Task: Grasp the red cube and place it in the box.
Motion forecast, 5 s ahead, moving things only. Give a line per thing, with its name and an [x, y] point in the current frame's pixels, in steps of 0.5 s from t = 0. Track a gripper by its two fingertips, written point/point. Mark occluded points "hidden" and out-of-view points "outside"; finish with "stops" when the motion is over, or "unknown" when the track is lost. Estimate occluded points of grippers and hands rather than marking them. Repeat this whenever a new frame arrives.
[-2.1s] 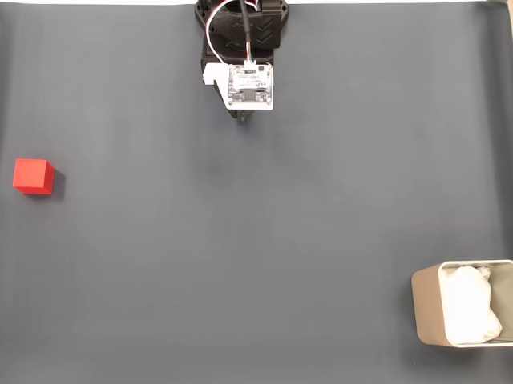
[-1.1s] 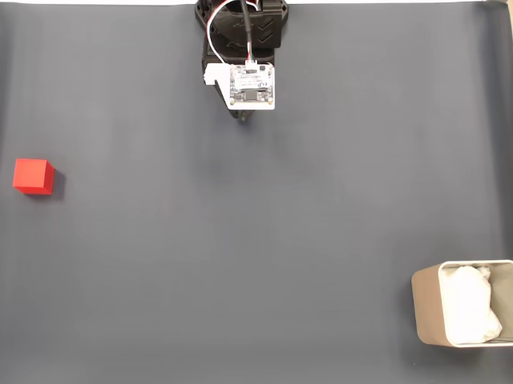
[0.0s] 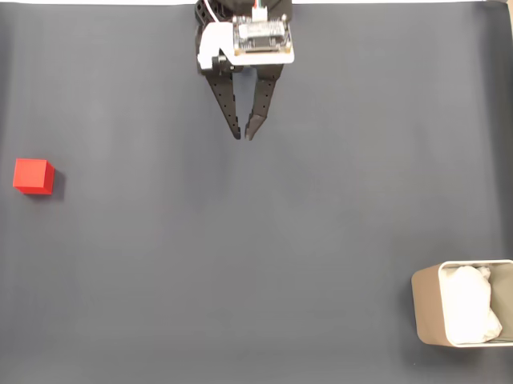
black robot gripper: [238, 138]/[249, 139] [220, 150]/[231, 153] [128, 146]/[138, 153] [61, 127]/[67, 135] [34, 110]/[38, 122] [14, 111]/[31, 149] [9, 119]/[26, 159] [8, 129]/[26, 171] [14, 141]/[34, 185] [24, 152]/[51, 195] [34, 163]/[68, 205]

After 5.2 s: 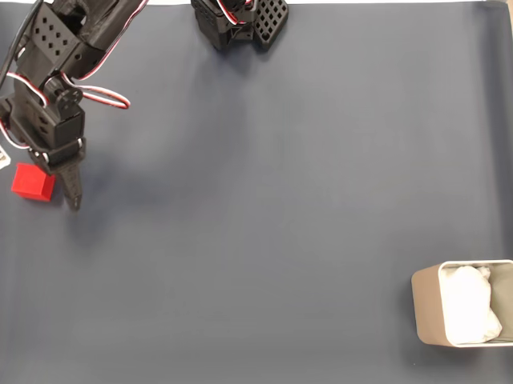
red cube: [34, 182] [34, 191] [34, 200] [34, 210] [34, 214] [33, 218] [27, 222] [30, 226] [45, 243] [124, 280] [236, 295]
black robot gripper: [38, 168]/[75, 210] [34, 176]/[72, 219] [31, 185]/[68, 228] [27, 193]/[64, 238] [30, 199]/[64, 238] [33, 204]/[61, 235] [30, 208]/[51, 233] [33, 211]/[56, 232] [42, 228]/[73, 249] [111, 266]/[152, 281] [216, 284]/[262, 287]

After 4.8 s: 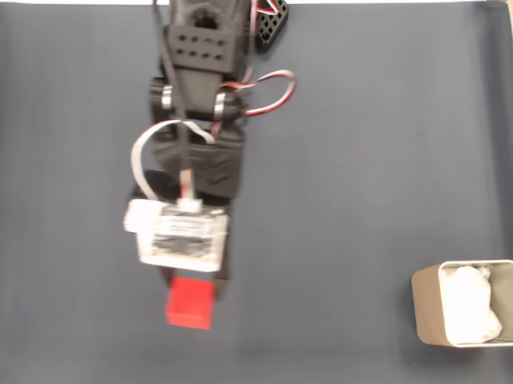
red cube: [191, 302] [305, 285] [403, 273] [440, 283] [477, 292] [486, 299] [486, 301] [484, 301] [462, 294] [456, 294] [457, 296]
black robot gripper: [172, 288]/[219, 297] [282, 277]/[326, 271] [377, 271]/[418, 253] [414, 282]/[454, 263] [450, 292]/[490, 272] [460, 299]/[499, 279] [461, 302]/[502, 280] [462, 304]/[506, 279] [467, 307]/[511, 271] [431, 315]/[465, 289] [386, 324]/[406, 313]

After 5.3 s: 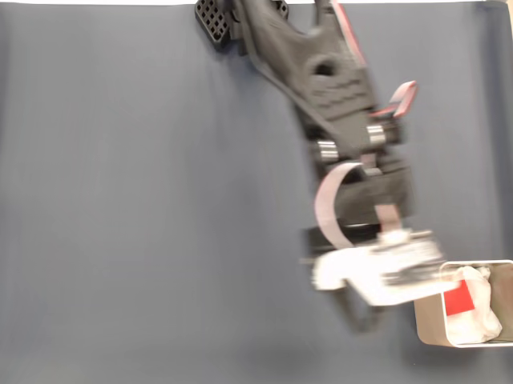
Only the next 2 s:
black robot gripper: [358, 329]/[370, 327] [228, 227]/[239, 230] [240, 158]/[249, 159] [244, 118]/[252, 120] [244, 118]/[252, 121]

